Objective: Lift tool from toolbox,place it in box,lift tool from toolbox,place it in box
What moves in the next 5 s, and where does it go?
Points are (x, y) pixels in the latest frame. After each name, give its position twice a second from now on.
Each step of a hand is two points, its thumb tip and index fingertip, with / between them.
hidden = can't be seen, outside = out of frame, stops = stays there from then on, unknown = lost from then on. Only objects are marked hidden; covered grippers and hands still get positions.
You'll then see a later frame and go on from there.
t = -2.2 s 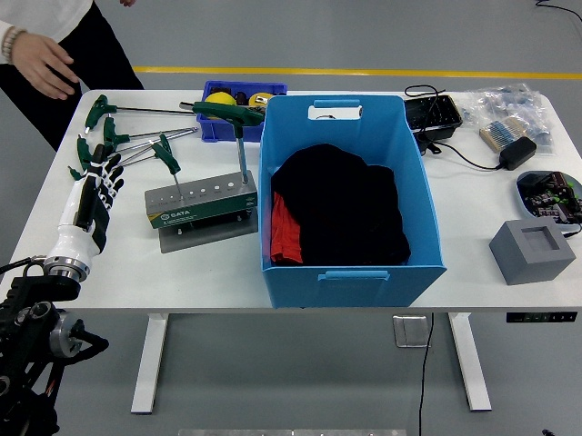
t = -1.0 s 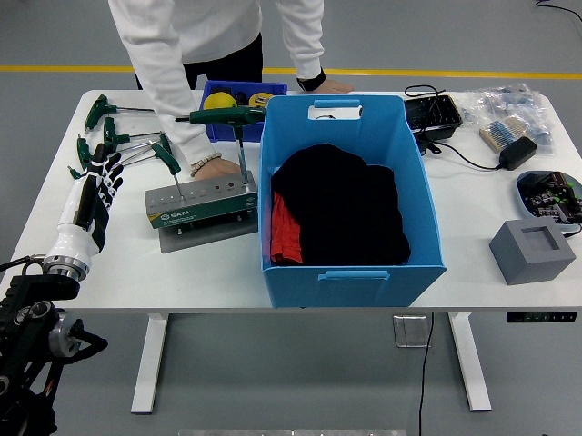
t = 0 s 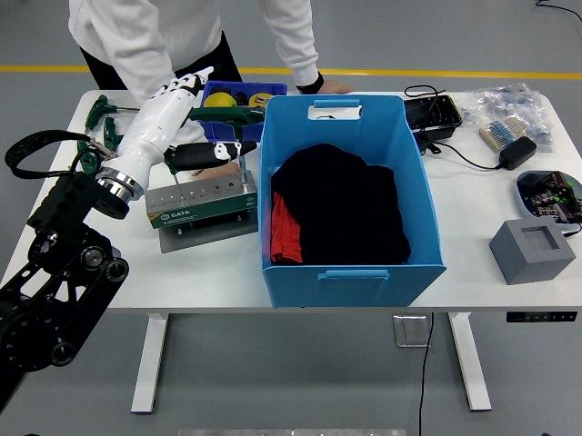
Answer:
left white and black robot hand: (256, 145)/(213, 68) (265, 156)/(251, 78) (266, 146)/(246, 89) (261, 146)/(239, 98) (253, 146)/(230, 102) (251, 142)/(223, 102) (252, 137)/(218, 100) (253, 129)/(219, 99) (252, 116)/(224, 96) (257, 114)/(225, 94) (269, 125)/(230, 100)

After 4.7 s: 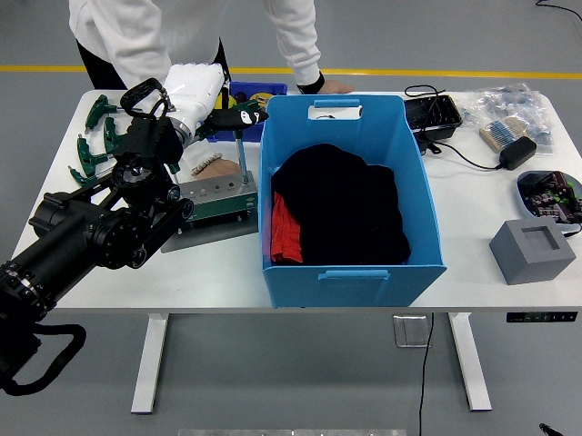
large green T-handle hex key: (233, 131) (235, 129) (235, 129) (235, 129) (235, 129) (236, 127) (241, 119) (246, 105) (254, 80) (314, 54) (368, 139)
left white and black robot hand: (268, 115)/(226, 95) (270, 131)/(232, 103) (273, 134)/(234, 104) (271, 135)/(231, 106) (267, 137)/(227, 108) (264, 135)/(226, 105) (261, 125)/(232, 102) (263, 108)/(239, 85) (272, 79)/(248, 54) (330, 56)/(303, 23) (380, 138)/(366, 96)
human hand with bead bracelet on the left: (244, 173)/(233, 186) (244, 173)/(233, 186) (244, 173)/(233, 186) (244, 173)/(233, 186) (244, 173)/(233, 186) (244, 173)/(233, 186) (247, 172)/(235, 186) (248, 172)/(236, 186) (248, 172)/(236, 186) (224, 176)/(209, 191) (216, 179)/(200, 193)
human hand with black watch on the right: (320, 96)/(353, 90) (320, 96)/(353, 90) (320, 96)/(353, 90) (320, 96)/(353, 90) (320, 96)/(353, 90) (320, 96)/(353, 90) (320, 96)/(353, 90) (320, 96)/(353, 90) (320, 96)/(353, 90) (320, 96)/(353, 90) (344, 69)/(367, 90)

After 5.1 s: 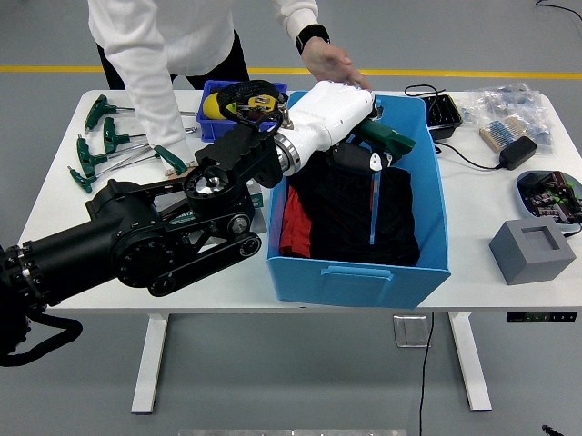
large green T-handle hex key: (378, 162) (366, 189) (335, 181) (347, 192) (361, 198) (342, 203) stops
left white and black robot hand: (389, 160)/(378, 116) (382, 191)/(368, 156) (353, 183)/(334, 152) (367, 191)/(348, 154) (379, 172)/(368, 141) (368, 158)/(353, 122) (291, 150)/(270, 114) (240, 170)/(221, 135) (221, 191)/(201, 161) (217, 199)/(193, 174) (214, 199)/(188, 176)
human hand with black watch on the right: (350, 63)/(371, 90) (302, 106)/(348, 113) (302, 106)/(347, 114) (302, 105)/(346, 113) (310, 101)/(350, 107) (342, 91)/(364, 84) (325, 94)/(354, 88) (318, 95)/(350, 89) stops

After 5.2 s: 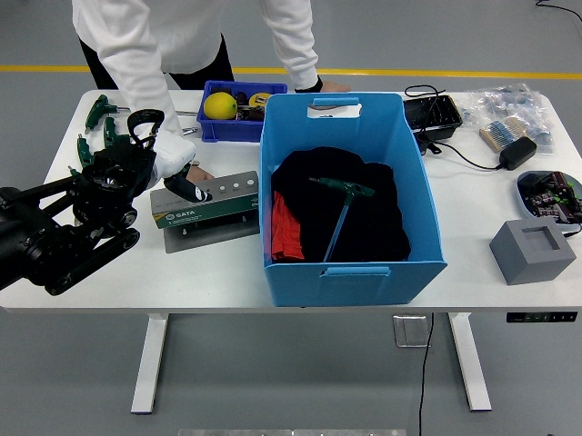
small green T-handle hex key: (175, 168) (175, 168) (173, 169) (168, 171) (167, 170) (174, 166) (184, 158) (200, 144) (239, 118) (283, 89) (351, 157)
grey and green metal tool rack: (208, 211) (208, 211) (205, 211) (198, 215) (195, 215) (201, 215) (210, 214) (215, 218) (209, 217) (202, 214) (202, 214)
left white and black robot hand: (212, 197)/(185, 174) (209, 201)/(183, 176) (207, 200)/(181, 176) (201, 199)/(176, 177) (195, 199)/(172, 176) (191, 191)/(175, 170) (206, 174)/(187, 157) (225, 158)/(202, 141) (268, 132)/(241, 112) (316, 104)/(286, 80) (380, 173)/(358, 150)
human hand with bead bracelet on the left: (216, 179)/(200, 193) (216, 179)/(200, 193) (214, 179)/(199, 193) (208, 183)/(193, 193) (201, 183)/(185, 188) (203, 171)/(186, 184) (204, 169)/(182, 184) (203, 175)/(190, 189) (197, 174)/(187, 188) (189, 172)/(179, 185) (124, 98)/(106, 111)
human hand with black watch on the right: (318, 95)/(350, 89) (318, 95)/(350, 89) (318, 95)/(350, 89) (318, 95)/(350, 89) (318, 95)/(350, 89) (318, 95)/(350, 89) (318, 95)/(350, 89) (318, 95)/(350, 89) (312, 98)/(349, 101) (305, 102)/(347, 115) (303, 101)/(346, 114)

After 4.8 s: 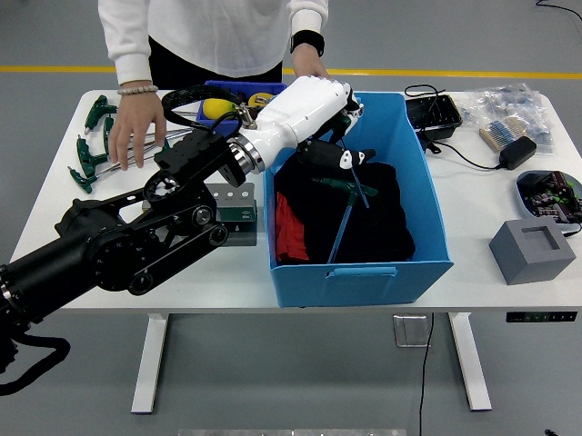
small green T-handle hex key: (342, 142) (366, 179) (351, 166) (301, 231) stops
left white and black robot hand: (375, 153)/(346, 132) (387, 204)/(375, 177) (364, 193)/(360, 161) (348, 191)/(345, 153) (312, 138)/(302, 115) (271, 123)/(262, 112) (223, 138)/(220, 132) (195, 159)/(192, 154) (172, 157)/(168, 154) (157, 152)/(155, 152) (146, 139)/(142, 141)
human hand with bead bracelet on the left: (160, 145)/(140, 167) (70, 26)/(55, 27) outside outside outside outside outside outside outside outside outside
human hand with black watch on the right: (304, 102)/(346, 114) (301, 99)/(345, 114) (171, 38)/(187, 57) (22, 72)/(11, 80) outside outside outside outside outside outside outside

